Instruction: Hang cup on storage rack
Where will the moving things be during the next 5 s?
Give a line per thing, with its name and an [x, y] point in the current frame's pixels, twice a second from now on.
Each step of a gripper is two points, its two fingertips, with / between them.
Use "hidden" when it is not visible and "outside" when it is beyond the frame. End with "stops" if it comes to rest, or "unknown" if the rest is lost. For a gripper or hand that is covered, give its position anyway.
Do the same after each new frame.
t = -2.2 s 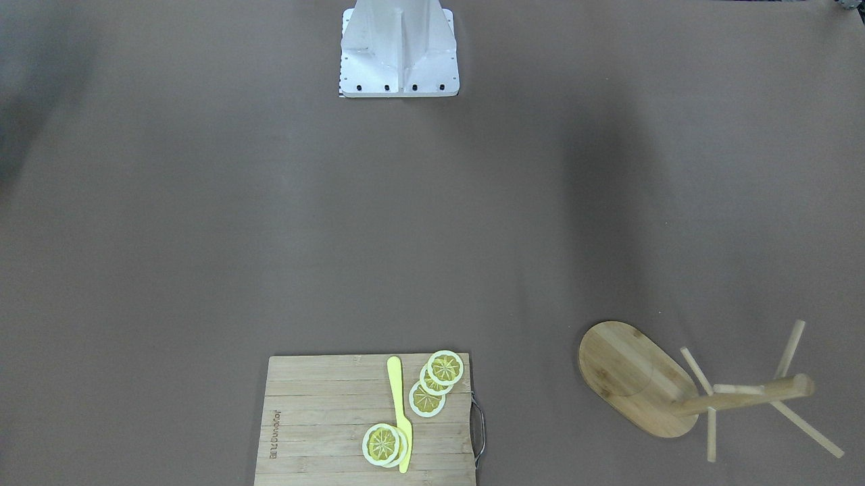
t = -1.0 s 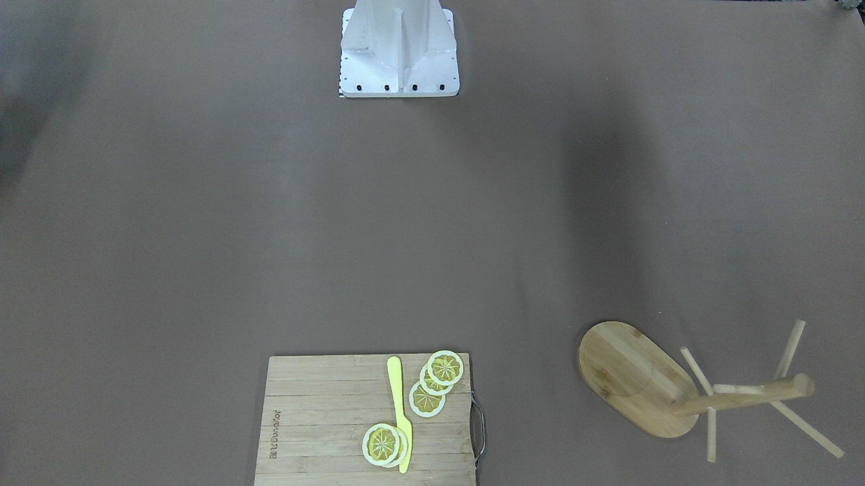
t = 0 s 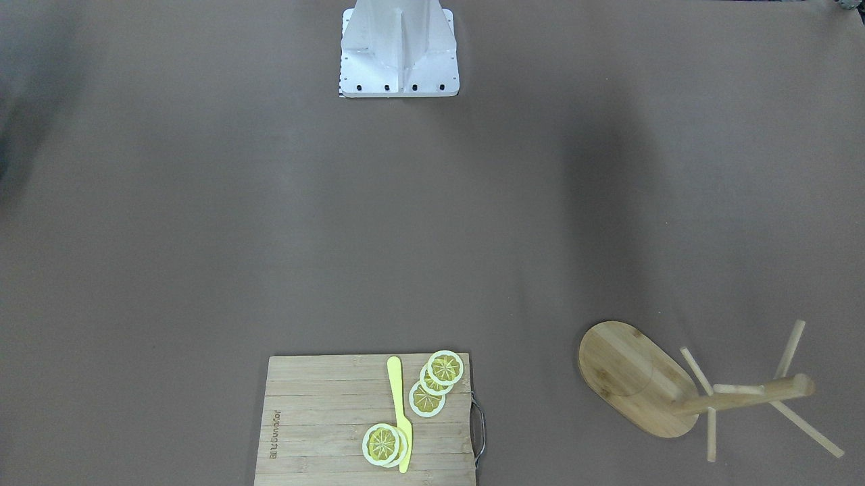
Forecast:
blue mug with yellow interior: hidden hidden hidden [29, 203] [136, 221] [242, 239] [313, 229] [374, 211] [414, 200] stops
robot's right gripper: outside outside outside outside [16, 213]/[15, 213] [188, 237]/[187, 237] [317, 193]/[315, 193] [387, 180]/[385, 180] [393, 184]/[391, 184] [392, 189]/[388, 188] [392, 206]/[351, 197]

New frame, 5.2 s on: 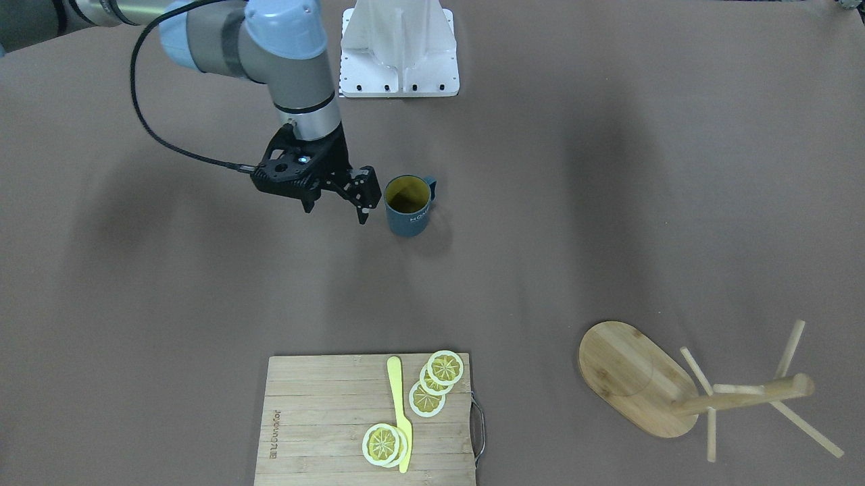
robot's left gripper: outside outside/[817, 154] [765, 195]/[720, 175] [654, 207]/[610, 189] [565, 190]/[524, 170] [502, 181]/[461, 162] [461, 187]/[422, 168] [461, 191]/[423, 173] [469, 203]/[431, 187] [474, 214]/[439, 199] [472, 221]/[450, 213]
robot's right gripper: [365, 218]/[315, 208] [260, 253]/[203, 245] [121, 267]/[55, 268] outside outside outside stops

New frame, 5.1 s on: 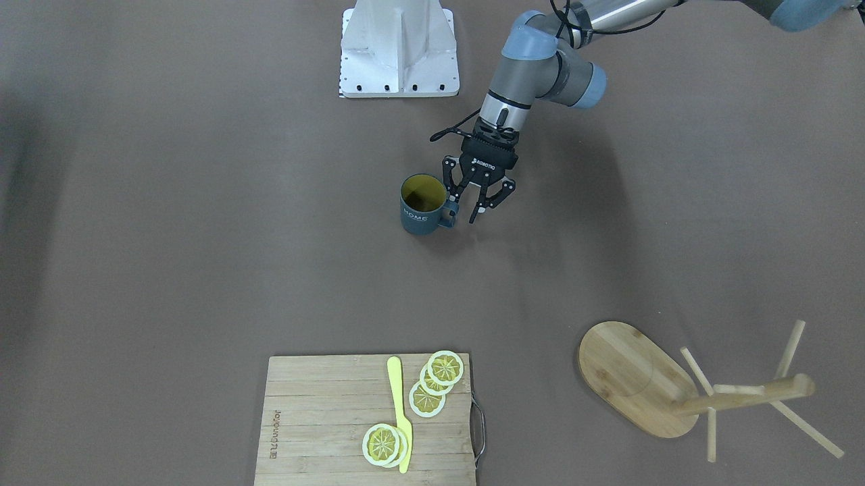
blue mug with yellow interior: [426, 204] [421, 203] [416, 203] [414, 202] [414, 201] [414, 195] [415, 189] [414, 184] [413, 181] [439, 205] [507, 253]
robot's left gripper: [471, 222]/[451, 213] [464, 220]/[448, 213] [453, 217]/[437, 209] [450, 218]/[436, 209] [449, 216]/[435, 206] [448, 215]/[442, 210] [443, 209]/[441, 207] [432, 195]/[431, 194] [439, 201]/[438, 200] [465, 216]/[464, 215] [503, 242]/[503, 242]

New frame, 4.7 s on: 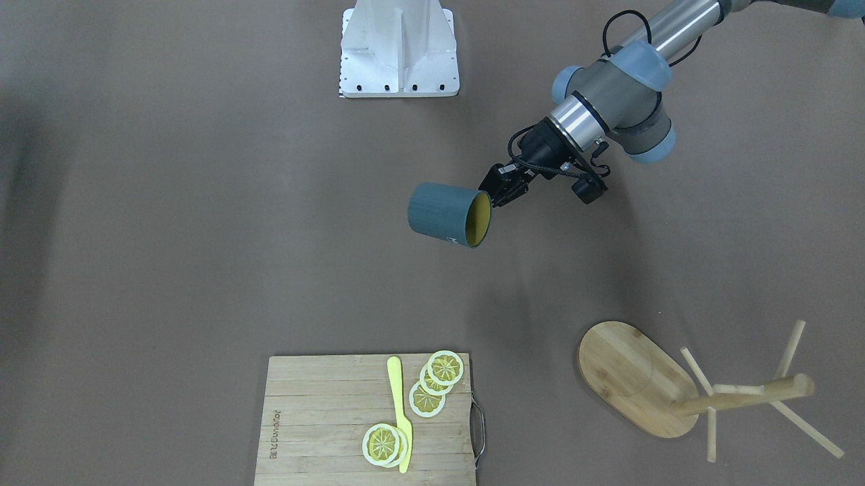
blue mug with yellow interior: [450, 215] [532, 270] [589, 314] [631, 353] [661, 375] [678, 378] [693, 382] [708, 387] [710, 387] [712, 386] [715, 380]
robot's left gripper: [472, 219]/[471, 219] [523, 260]/[523, 261] [588, 304]/[589, 304] [611, 338]/[613, 339] [610, 352]/[613, 353] [625, 350]/[627, 351] [651, 361]/[654, 362] [660, 364]/[663, 365] [664, 366]/[666, 367] [662, 360]/[665, 361] [668, 352]/[671, 353]

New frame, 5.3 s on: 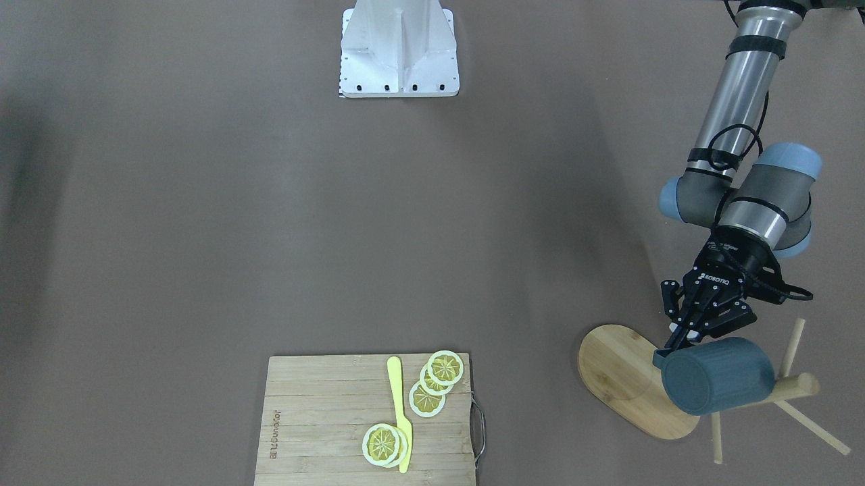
blue mug with yellow interior: [718, 375] [717, 389] [716, 402] stops
robot's left gripper: [670, 353]/[672, 354] [670, 353]/[672, 354] [655, 344]/[688, 358] [645, 330]/[699, 353] [642, 286]/[695, 304] [634, 222]/[662, 226] [720, 188]/[726, 177] [804, 193]/[801, 172] [862, 219]/[853, 196] outside outside

